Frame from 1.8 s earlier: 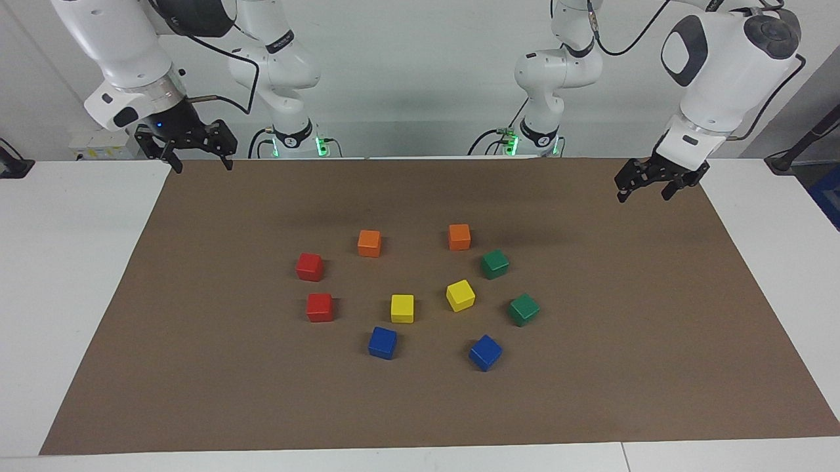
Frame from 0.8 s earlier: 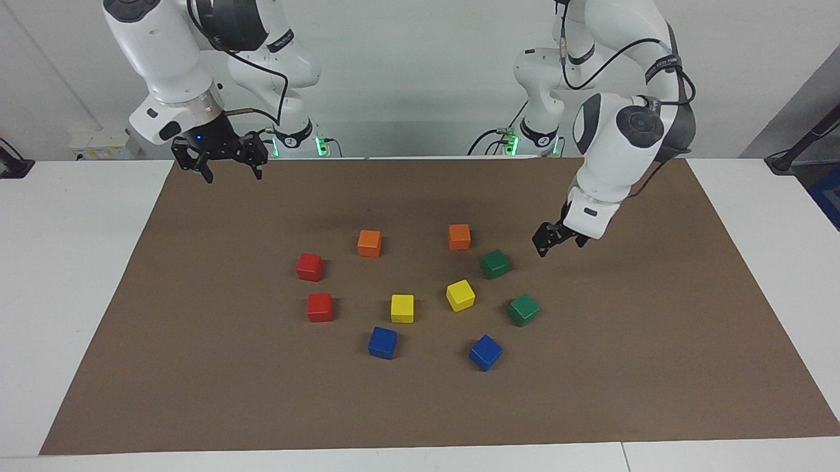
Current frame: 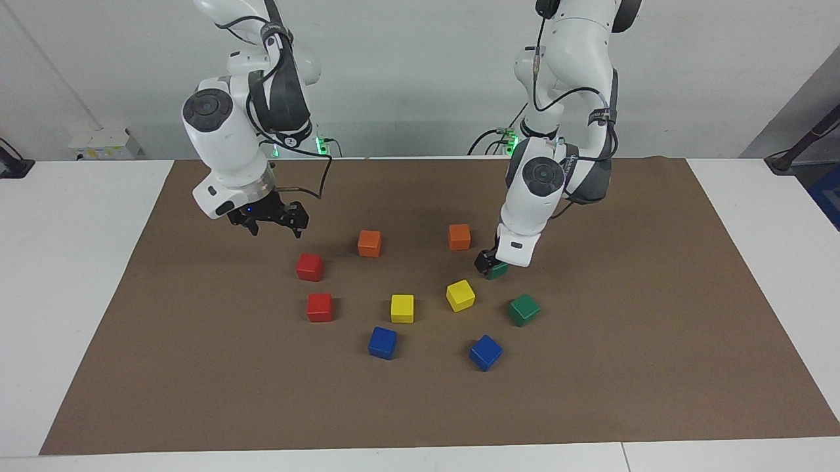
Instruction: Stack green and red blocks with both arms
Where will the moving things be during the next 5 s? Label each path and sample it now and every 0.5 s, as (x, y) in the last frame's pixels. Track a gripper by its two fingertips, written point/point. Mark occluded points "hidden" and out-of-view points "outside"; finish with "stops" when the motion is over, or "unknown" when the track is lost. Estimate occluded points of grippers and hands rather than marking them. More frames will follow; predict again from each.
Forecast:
red block: (310, 267) (310, 267) (310, 267) (310, 267) (310, 267) (310, 267) (310, 267) (299, 271) (269, 278) (238, 285) (228, 287)
green block: (495, 265) (495, 265) (495, 265) (513, 263) (589, 259) (612, 274) (620, 283) stops
robot's left gripper: (486, 273)/(516, 258) (484, 273)/(513, 260) (480, 272)/(510, 261) (490, 268)/(507, 262) (578, 261)/(597, 258) (601, 282)/(621, 280) (609, 286)/(629, 284) (609, 285)/(628, 283) (607, 286)/(631, 283) (603, 298)/(634, 287) (527, 313)/(556, 295)
robot's right gripper: (258, 233)/(298, 236) (273, 246)/(311, 250) (289, 259)/(325, 265) (291, 267)/(326, 273) (291, 267)/(326, 273) (293, 268)/(327, 274) (296, 268)/(326, 274) (301, 270)/(320, 273) (234, 282)/(256, 281) (225, 288)/(247, 284) (218, 290)/(239, 287)

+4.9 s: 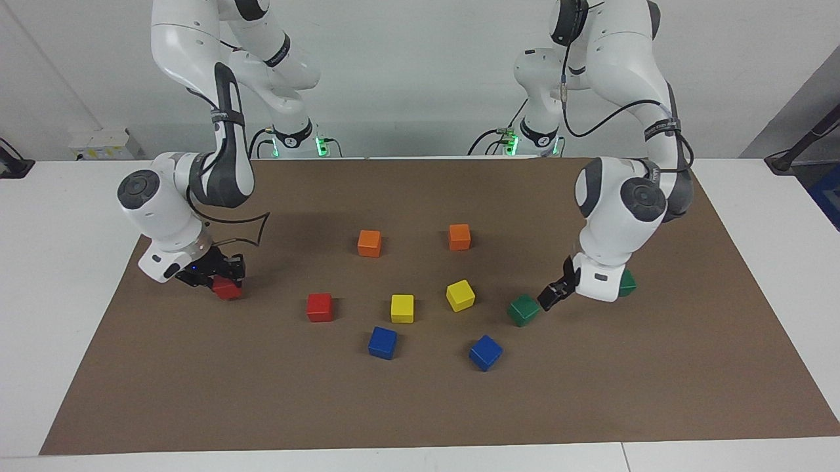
red block: (319, 307) (319, 307) (319, 307) (319, 307) (319, 307) (319, 307) (319, 307) (319, 307) (319, 307) (294, 302) (247, 293)
green block: (524, 309) (524, 309) (524, 309) (524, 309) (525, 308) (572, 288) (622, 274) (633, 272) stops
robot's left gripper: (546, 308)/(575, 291) (517, 318)/(546, 300) (510, 320)/(538, 303) (510, 320)/(537, 303) (512, 319)/(532, 306) (553, 296)/(571, 286) (609, 275)/(630, 272) (618, 275)/(639, 274) stops
robot's right gripper: (217, 289)/(238, 285) (215, 292)/(237, 289) (210, 293)/(240, 288) (211, 300)/(252, 291) (275, 291)/(318, 284) (293, 301)/(334, 296) (293, 307)/(332, 306) (296, 310)/(334, 310) (302, 314)/(339, 314) (310, 310)/(331, 310) (230, 298)/(255, 295)

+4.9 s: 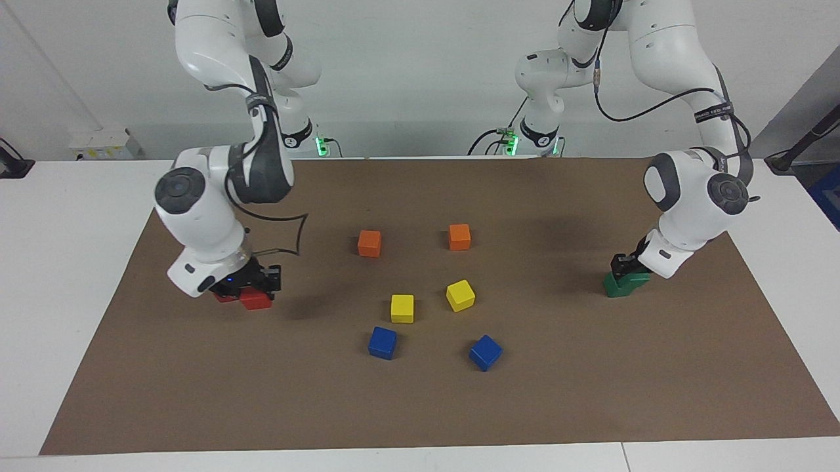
red block: (255, 295) (204, 279) (209, 274) (215, 274) stops
robot's left gripper: (619, 277)/(639, 275) (618, 276)/(638, 275) (607, 275)/(641, 273) (615, 274)/(650, 271) (641, 267)/(678, 263) (654, 241)/(693, 237) (651, 217)/(692, 213) (634, 214)/(674, 212) (619, 201)/(658, 200) stops
robot's right gripper: (249, 300)/(273, 297) (196, 285)/(221, 280) (201, 280)/(224, 276) (208, 281)/(231, 276) stops

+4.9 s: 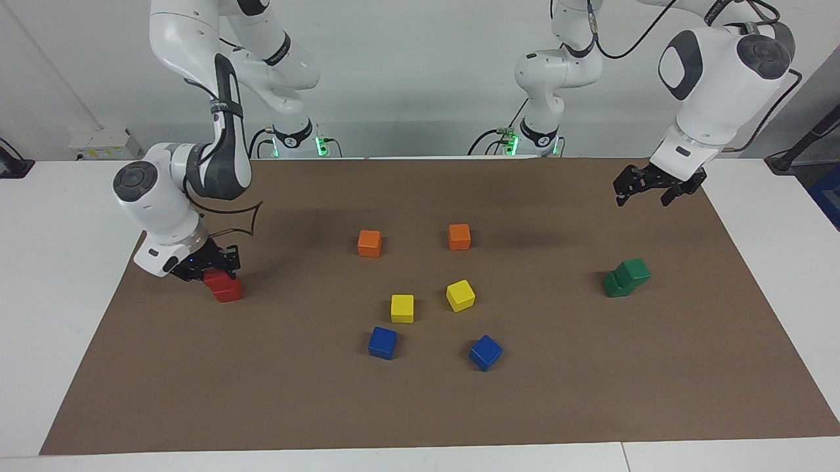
robot's right gripper: (210, 283)/(232, 277) (206, 283)/(235, 276) (199, 282)/(238, 274) (187, 261)/(231, 253) (175, 209)/(222, 203) (171, 188)/(220, 183) (180, 185)/(231, 179) (190, 182)/(240, 175) (181, 182)/(231, 176) stops

